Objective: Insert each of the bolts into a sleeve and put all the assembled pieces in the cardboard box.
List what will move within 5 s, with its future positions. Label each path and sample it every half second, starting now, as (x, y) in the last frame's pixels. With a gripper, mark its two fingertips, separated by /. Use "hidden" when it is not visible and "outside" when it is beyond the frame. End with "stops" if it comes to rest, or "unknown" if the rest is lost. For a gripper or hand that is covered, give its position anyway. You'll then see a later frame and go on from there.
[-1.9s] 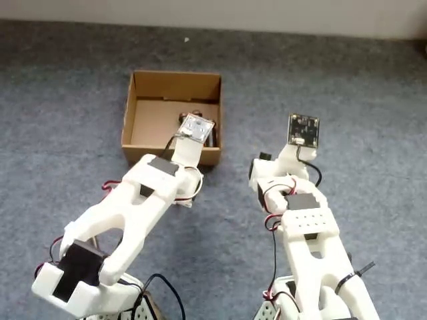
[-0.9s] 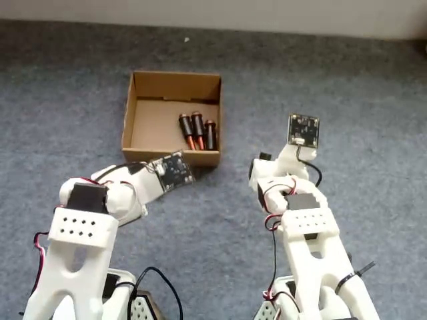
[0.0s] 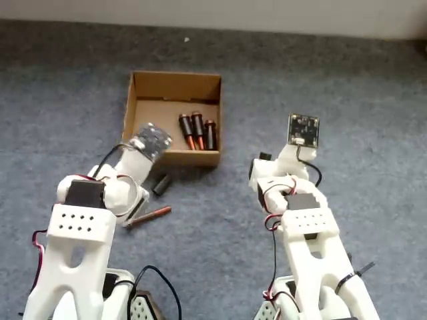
copper bolt: (148, 217) (148, 217) (148, 217) (148, 217) (148, 217) (147, 198) (146, 193) (146, 193) (145, 194) (143, 193) (137, 181)
left gripper: (111, 193)/(133, 215) (107, 207)/(135, 204) (113, 219)/(140, 215) (119, 229)/(145, 223) (114, 233)/(139, 225) (108, 197)/(133, 186) (111, 191)/(134, 176) (118, 196)/(139, 181) (126, 192)/(140, 182) (132, 187)/(141, 181) (126, 173)/(135, 167)

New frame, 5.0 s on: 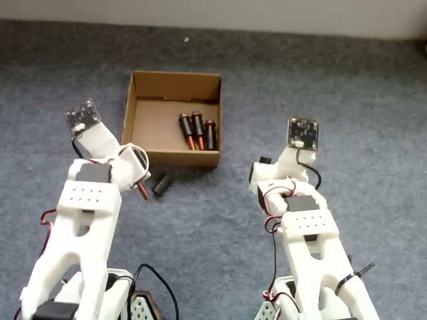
copper bolt: (137, 181) (159, 160) (179, 155) (176, 163) (181, 161) (192, 171) (203, 184) (210, 191) (217, 193) (216, 173) (208, 135)
black sleeve: (264, 167) (251, 174) (230, 185) (206, 189) (202, 191) (202, 192) (205, 190) (208, 189) (215, 191) (214, 170) (206, 131)
left gripper: (126, 173)/(135, 167) (148, 154)/(163, 153) (167, 146)/(183, 145) (161, 153)/(179, 150) (164, 153)/(183, 148) (176, 160)/(194, 158) (185, 168)/(207, 170) (181, 170)/(206, 171) (146, 170)/(163, 168) (122, 179)/(128, 178) (120, 181)/(125, 180)
right gripper: (256, 163)/(272, 165) (242, 173)/(258, 172) (220, 184)/(236, 179) (196, 189)/(212, 181) (192, 191)/(207, 183) (193, 193)/(207, 183) (197, 190)/(212, 181) (199, 188)/(215, 180) (205, 191)/(220, 183) (203, 171)/(220, 164) (195, 131)/(213, 125)

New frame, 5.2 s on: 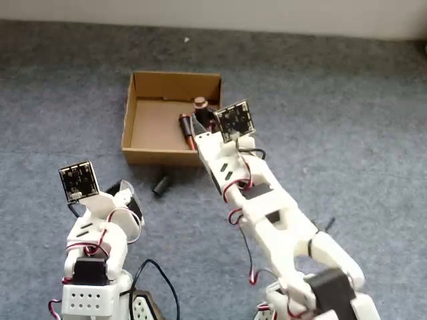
copper bolt: (206, 119) (209, 133) (209, 135) hidden hidden hidden hidden hidden hidden hidden hidden
black sleeve: (204, 116) (207, 129) (208, 131) hidden hidden hidden hidden hidden hidden hidden hidden
black sleeve: (161, 185) (161, 185) (161, 185) (161, 185) (161, 185) (161, 185) (161, 185) (163, 187) (171, 200) (189, 192) hidden
left gripper: (120, 181)/(125, 180) (120, 181)/(125, 180) (120, 181)/(125, 180) (120, 181)/(125, 180) (112, 182)/(118, 181) (69, 182)/(75, 181) (67, 183)/(73, 181) (67, 183)/(73, 181) (67, 183)/(73, 181) (67, 183)/(73, 181) (63, 183)/(71, 181)
right gripper: (193, 114)/(210, 110) (197, 129)/(214, 124) (197, 131)/(216, 125) (199, 118)/(223, 113) (189, 139)/(213, 131) (167, 178)/(194, 177) (153, 183)/(179, 185) (152, 185)/(173, 188) (163, 198)/(178, 199) (181, 190)/(197, 189) (236, 186)/(252, 187)

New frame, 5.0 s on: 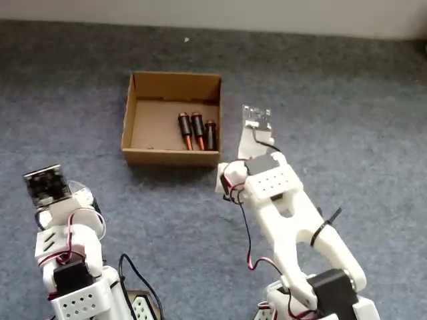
copper bolt: (95, 243) (95, 243) (96, 243) (97, 243) (97, 243) (91, 236) (99, 216) (113, 201) (118, 195) stops
left gripper: (63, 183)/(71, 181) (55, 193)/(81, 199) (64, 209)/(88, 212) (72, 225)/(95, 226) (81, 241)/(101, 240) (84, 237)/(96, 234) (95, 220)/(101, 214) (104, 205)/(114, 181) (95, 195)/(118, 161) (77, 185)/(109, 179) (75, 179)/(102, 195)
right gripper: (236, 186)/(252, 187) (237, 187)/(252, 189) (237, 187)/(252, 189) (237, 187)/(252, 189) (237, 187)/(252, 189) (237, 187)/(252, 189) (237, 188)/(252, 189) (238, 189)/(253, 191) (238, 189)/(253, 191) (238, 189)/(253, 191) (247, 184)/(262, 186)

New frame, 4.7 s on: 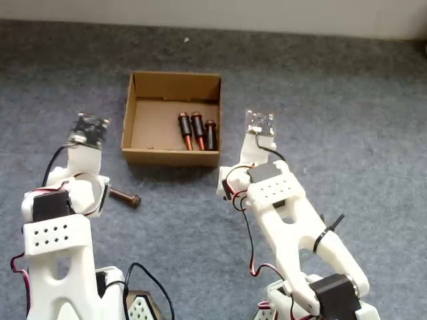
copper bolt: (118, 195) (118, 195) (118, 195) (118, 195) (118, 194) (117, 192) hidden hidden hidden (146, 156) (170, 163)
black sleeve: hidden hidden hidden hidden hidden hidden hidden hidden hidden (248, 165) (226, 178)
left gripper: (69, 181)/(105, 187) (79, 178)/(100, 200) (99, 179)/(110, 214) (116, 184)/(123, 216) (123, 188)/(127, 207) (119, 187)/(121, 196) (113, 179)/(118, 187) (118, 167)/(129, 174) (126, 157)/(141, 161) (134, 147)/(153, 147) (158, 154)/(180, 157)
right gripper: (238, 189)/(253, 191) (254, 180)/(269, 184) (269, 169)/(283, 175) (274, 159)/(287, 166) (273, 153)/(286, 160) (273, 153)/(286, 160) (272, 153)/(285, 159) (266, 152)/(281, 157) (252, 157)/(268, 158) (238, 162)/(254, 160) (217, 176)/(233, 170)

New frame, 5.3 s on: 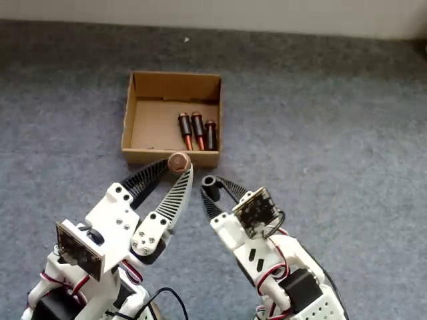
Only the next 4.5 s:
copper bolt: (181, 169) (188, 171) (181, 167) (180, 165) (176, 162) (187, 168) (203, 174) (222, 167) (232, 165) (236, 152)
black sleeve: (211, 187) (202, 183) (196, 183) (193, 183) (193, 184) (195, 181) (203, 176) (222, 167) (232, 165) (236, 154)
left gripper: (169, 160)/(191, 164) (177, 162)/(199, 167) (169, 157)/(191, 160) (167, 154)/(190, 157) (163, 151)/(185, 153) (175, 157)/(198, 161) (187, 166)/(215, 178) (177, 174)/(209, 193) (100, 187)/(118, 188) (115, 192)/(121, 194)
right gripper: (202, 185)/(218, 178) (193, 183)/(207, 172) (187, 182)/(201, 170) (183, 183)/(197, 171) (183, 183)/(197, 171) (187, 180)/(201, 168) (195, 176)/(211, 162) (211, 164)/(229, 153) (222, 161)/(240, 155) (226, 149)/(246, 143)

